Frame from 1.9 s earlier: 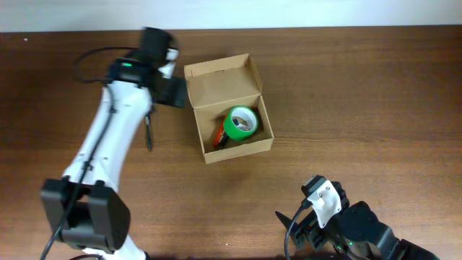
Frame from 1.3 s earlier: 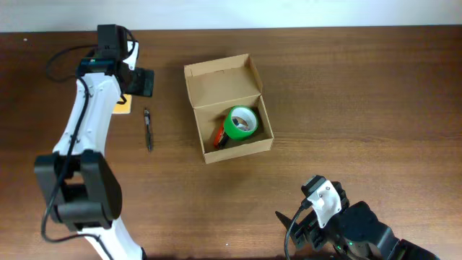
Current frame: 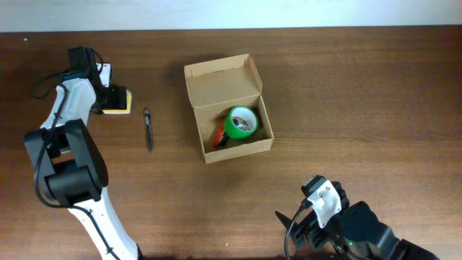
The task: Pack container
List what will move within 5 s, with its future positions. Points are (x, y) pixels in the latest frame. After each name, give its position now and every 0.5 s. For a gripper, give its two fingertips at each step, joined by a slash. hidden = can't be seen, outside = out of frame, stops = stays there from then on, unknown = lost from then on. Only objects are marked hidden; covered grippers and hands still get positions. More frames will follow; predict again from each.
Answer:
yellow sticky note pad: (118, 102) (118, 102) (118, 102) (117, 102) (119, 100) (134, 97) (165, 85) (179, 76) (206, 89) (217, 100) (217, 120)
robot's left gripper: (93, 104)/(123, 104) (99, 103)/(129, 103) (104, 106)/(133, 105) (108, 106)/(131, 105) (107, 104)/(130, 103) (129, 96)/(150, 97) (165, 81)/(185, 87) (172, 72)/(192, 79) (201, 85)/(220, 95) (212, 95)/(230, 105) (212, 119)/(229, 129)

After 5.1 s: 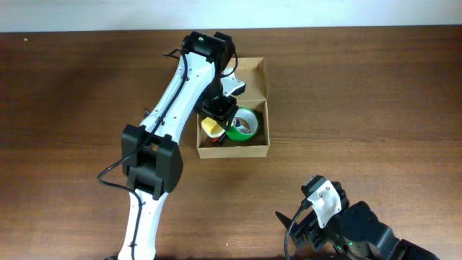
robot's left gripper: (212, 121)/(229, 130) (206, 120)/(233, 135) (206, 120)/(233, 135) (172, 96)/(207, 114) (127, 130)/(165, 134) (132, 130)/(167, 130) (134, 140)/(166, 136) (135, 138)/(165, 134) (133, 144)/(162, 137) (136, 144)/(164, 138) (140, 144)/(163, 139)

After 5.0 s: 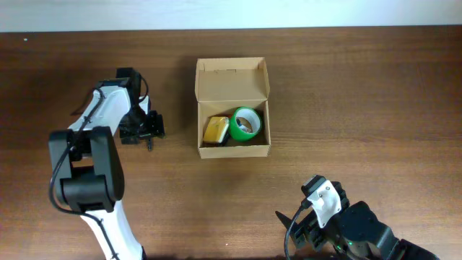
black pen: (148, 129) (148, 129) (151, 129) (149, 123) (164, 87) (212, 95) (218, 106) (222, 122) (221, 128) (218, 126) (217, 125)
robot's left gripper: (140, 144)/(163, 139) (148, 140)/(158, 138) (152, 139)/(153, 138) (149, 131)/(151, 131) (166, 94)/(167, 95) (207, 101)/(208, 101) (213, 111)/(214, 112) (220, 132)/(220, 133) (213, 128)/(227, 139) (209, 126)/(230, 142) (208, 112)/(233, 129)

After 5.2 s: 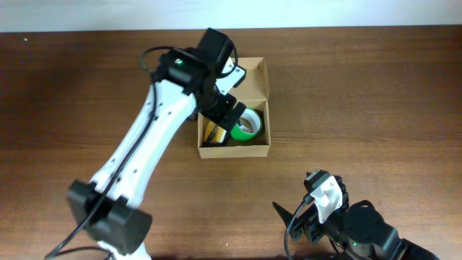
robot's left gripper: (203, 102)/(235, 122) (181, 85)/(218, 94) (172, 73)/(172, 73) (176, 79)/(176, 79) (187, 87)/(187, 87) (199, 96)/(199, 96) (208, 93)/(208, 93) (210, 90)/(210, 90) (211, 87)/(211, 87) (210, 85)/(210, 85) (205, 78)/(205, 78)
robot's right gripper: (275, 204)/(307, 176) (289, 133)/(334, 118) (320, 80)/(322, 80) (303, 79)/(303, 79) (287, 89)/(287, 89) (278, 89)/(278, 89) (268, 90)/(268, 90) (263, 83)/(263, 83) (261, 83)/(261, 83) (263, 75)/(263, 75) (267, 72)/(267, 72)

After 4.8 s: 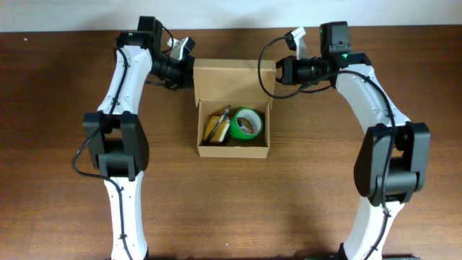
cardboard box with lid: (234, 108) (234, 117) (234, 124) (233, 129) stops
robot's left gripper: (207, 82)/(207, 82) (202, 79)/(202, 79) (202, 82)/(202, 82) (194, 74)/(194, 74) (190, 75)/(190, 75) (181, 76)/(181, 76) (180, 76)/(180, 76) (167, 76)/(192, 77) (152, 65)/(188, 70) (136, 96)/(176, 103) (126, 158)/(169, 166)
robot's right gripper: (265, 74)/(265, 74) (273, 77)/(273, 77) (258, 110)/(258, 110) (242, 125)/(242, 125) (238, 127)/(238, 127) (237, 132)/(237, 132) (236, 134)/(236, 134) (231, 121)/(239, 115) (232, 121)/(261, 95) (299, 139)/(335, 112) (309, 191)/(344, 162)

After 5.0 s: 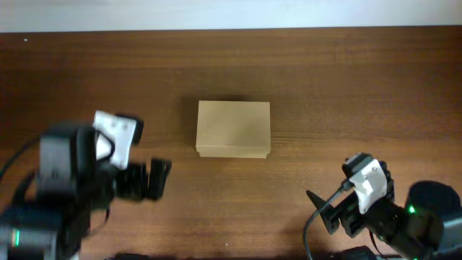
robot's left gripper: (126, 158)/(169, 166) (122, 186)/(166, 194) (118, 178)/(163, 186) (126, 153)/(169, 164) (125, 174)/(166, 183) (128, 183)/(166, 188) (121, 187)/(159, 188) stops
robot's right gripper: (309, 191)/(344, 162) (309, 192)/(344, 162) (309, 192)/(344, 162) (309, 192)/(344, 163) (309, 192)/(344, 163) (309, 192)/(344, 163) (309, 192)/(344, 163) (309, 192)/(344, 163) (313, 201)/(350, 173) (314, 194)/(351, 179) (313, 193)/(348, 184)

